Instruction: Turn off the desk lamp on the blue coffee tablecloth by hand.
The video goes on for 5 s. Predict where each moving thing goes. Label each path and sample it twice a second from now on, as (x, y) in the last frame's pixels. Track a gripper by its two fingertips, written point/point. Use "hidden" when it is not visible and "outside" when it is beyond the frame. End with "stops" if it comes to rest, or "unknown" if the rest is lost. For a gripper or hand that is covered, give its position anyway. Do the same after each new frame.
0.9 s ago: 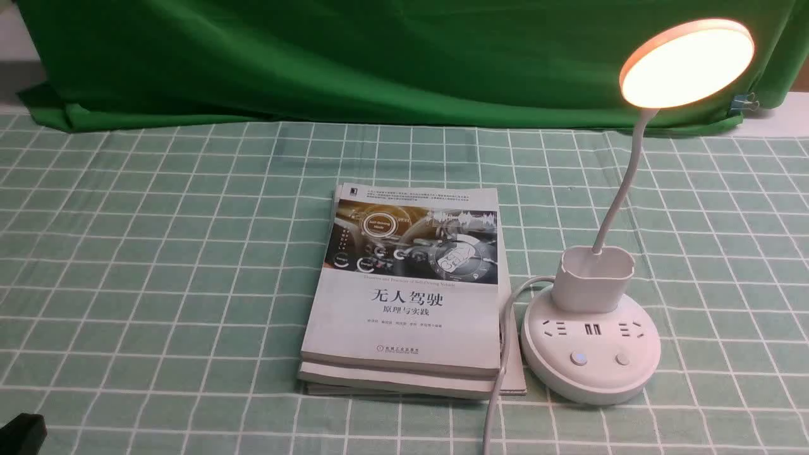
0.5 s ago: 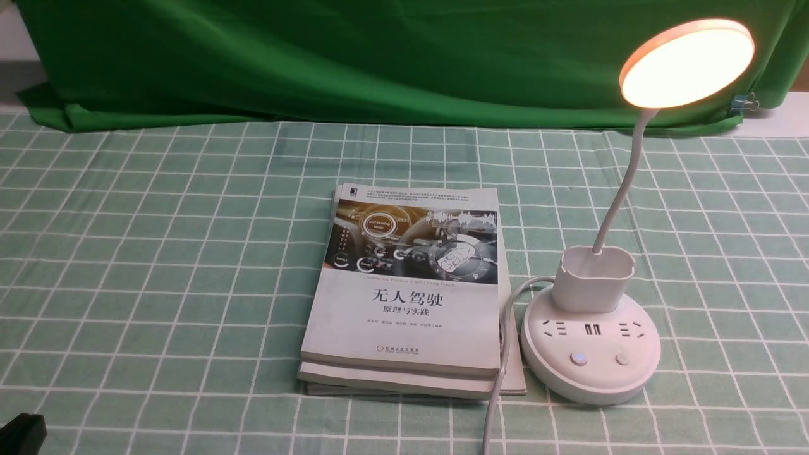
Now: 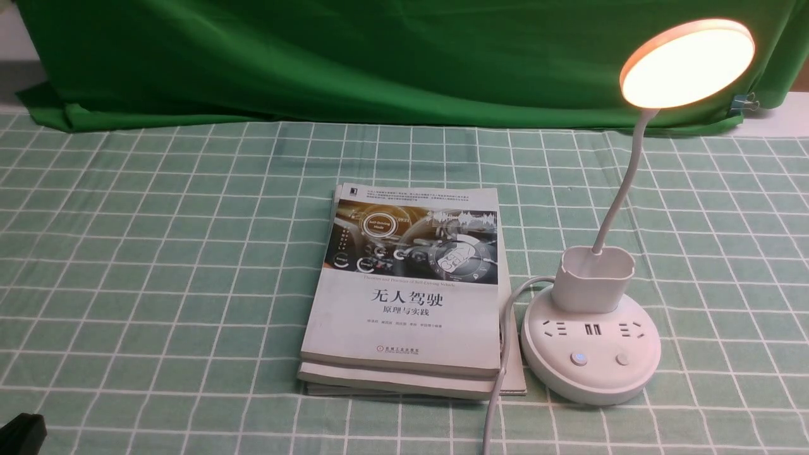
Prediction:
robot's right gripper: outside outside (777, 352)/(782, 352) (642, 371)/(645, 370) (625, 340)/(628, 340) (621, 340)/(624, 339) (625, 356)/(628, 356) (629, 338)/(632, 337) (620, 349)/(623, 348) (625, 339)/(629, 339) (610, 346)/(613, 345)

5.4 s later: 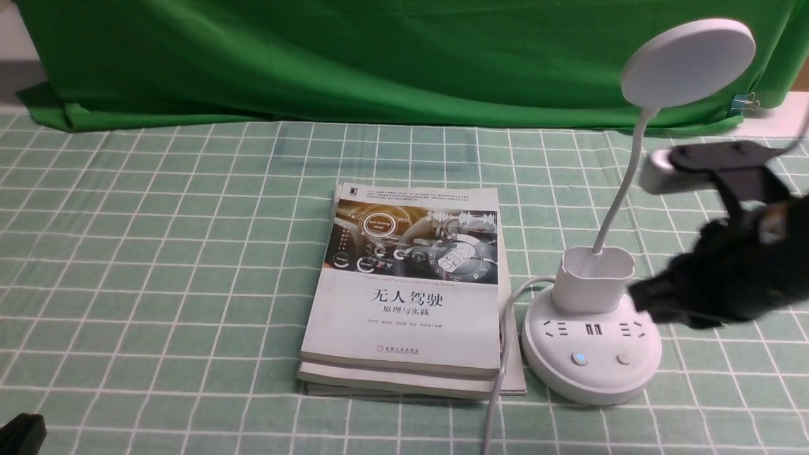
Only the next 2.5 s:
robot's right gripper: (659, 311)/(662, 311) (745, 342)/(751, 341) outside outside outside outside

